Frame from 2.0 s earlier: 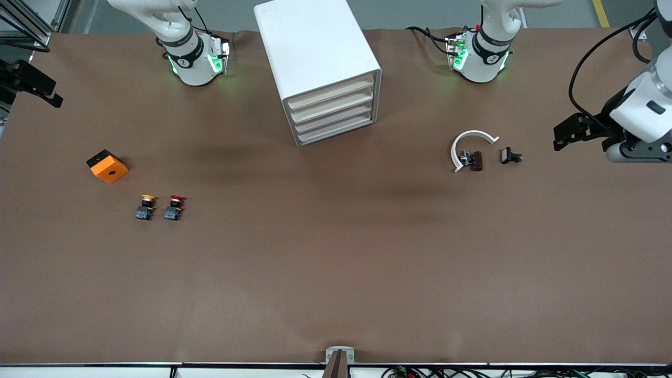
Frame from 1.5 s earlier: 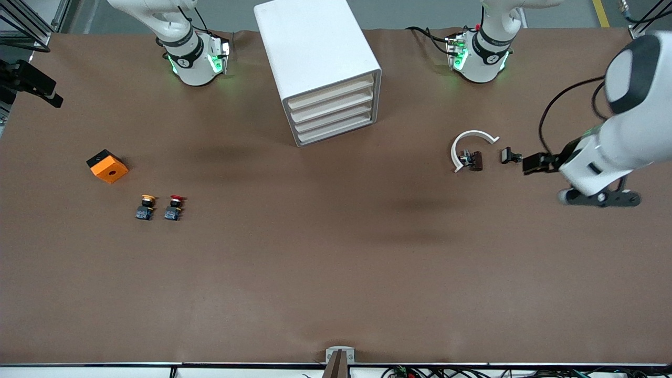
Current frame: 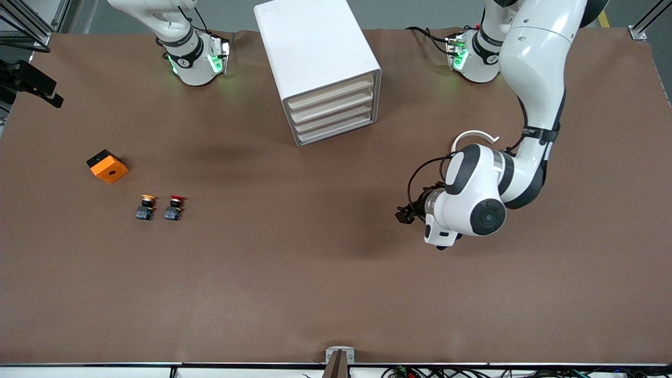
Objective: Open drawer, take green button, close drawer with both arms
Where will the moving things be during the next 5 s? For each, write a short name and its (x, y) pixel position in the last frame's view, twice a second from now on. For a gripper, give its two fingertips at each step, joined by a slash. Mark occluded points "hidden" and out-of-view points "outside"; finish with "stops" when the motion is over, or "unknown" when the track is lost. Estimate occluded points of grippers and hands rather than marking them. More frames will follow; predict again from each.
robot's left gripper: (400, 209)/(424, 191) (387, 190)/(404, 165) (376, 167)/(386, 142) (370, 152)/(375, 131) (366, 147)/(369, 129) (362, 132)/(364, 122) (361, 124)/(362, 114) (360, 117)/(361, 108) stops

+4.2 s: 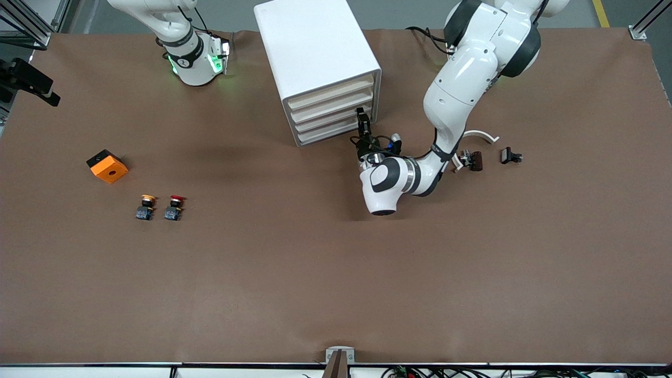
white drawer: (328, 97) (328, 97) (330, 104) (334, 112) (337, 123) (341, 135) stops
green push button: hidden hidden hidden (335, 121) (338, 131) (342, 142) stops
robot's left gripper: (359, 110)/(359, 107) (359, 111)/(359, 108) (363, 118)/(363, 115) (368, 127)/(368, 125) (372, 141)/(372, 139) (374, 154)/(374, 152) (376, 156)/(376, 154) (376, 163)/(377, 151) (377, 167)/(379, 151) (389, 156)/(394, 140) (413, 151)/(425, 131)
robot's right gripper: (12, 99)/(57, 102) (12, 99)/(56, 102) (12, 100)/(57, 104) (48, 140)/(88, 143) (70, 141)/(108, 149) (156, 125)/(189, 141) (265, 114)/(293, 132) (312, 121)/(336, 138) (323, 136)/(345, 152) (328, 143)/(350, 158) (332, 147)/(348, 158)

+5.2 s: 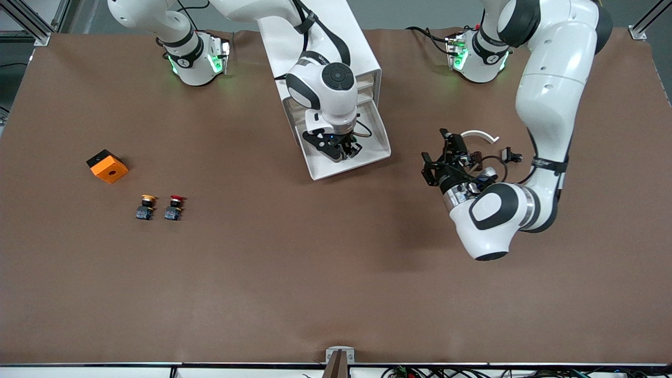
white drawer: (342, 138) (342, 138) (342, 138) (342, 138) (342, 138) (342, 138) (342, 138) (342, 137) (341, 136) (339, 129) (336, 120)
green push button: (343, 145) (344, 154) (296, 190) (246, 209) (220, 212) (208, 209) (201, 209) stops
robot's left gripper: (424, 151)/(441, 129) (455, 147)/(484, 126) (482, 141)/(517, 131) (506, 149)/(539, 144) (472, 170)/(502, 168) (426, 184)/(454, 180) (386, 185)/(413, 177) (365, 177)/(391, 167) (353, 170)/(379, 160) (348, 165)/(373, 155) (344, 158)/(368, 147)
robot's right gripper: (336, 150)/(346, 156) (335, 158)/(345, 165) (282, 192)/(294, 198) (237, 215)/(250, 219) (207, 221)/(219, 223) (201, 217)/(212, 217) (192, 216)/(203, 217) (192, 217)/(203, 217) (192, 218)/(204, 219) (192, 218)/(206, 219) (184, 218)/(210, 220)

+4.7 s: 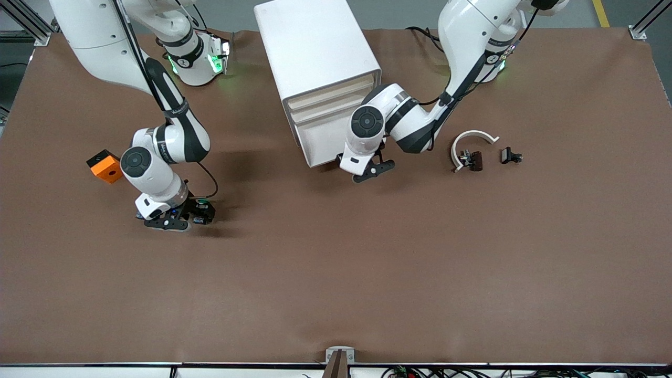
white drawer: (338, 126) (334, 114) (330, 104) (328, 98) stops
robot's left gripper: (346, 162)/(370, 152) (339, 151)/(362, 140) (332, 143)/(354, 130) (326, 140)/(347, 126) (324, 137)/(344, 120) (324, 154)/(344, 136) (355, 188)/(376, 168) (405, 184)/(430, 163) (485, 160)/(520, 148) (516, 142)/(555, 138) (537, 134)/(576, 135)
robot's right gripper: (187, 218)/(209, 219) (180, 215)/(207, 217) (144, 189)/(175, 191) (86, 163)/(121, 163) (38, 152)/(77, 151) (9, 144)/(52, 144) (8, 128)/(51, 128) (3, 119)/(46, 124) (12, 117)/(55, 120) (15, 110)/(58, 113) (12, 110)/(56, 111)

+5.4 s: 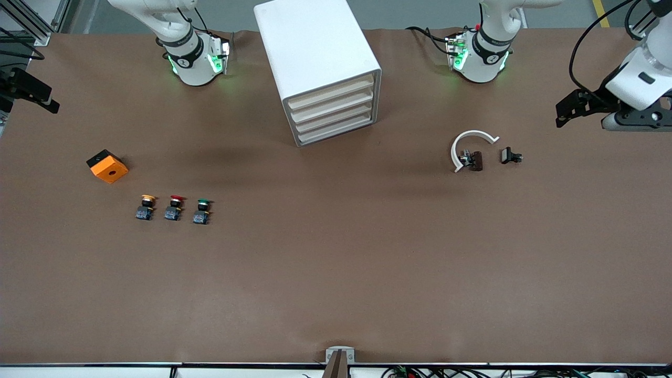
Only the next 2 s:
robot's left gripper: (559, 124)/(600, 125) (564, 112)/(608, 113) stops

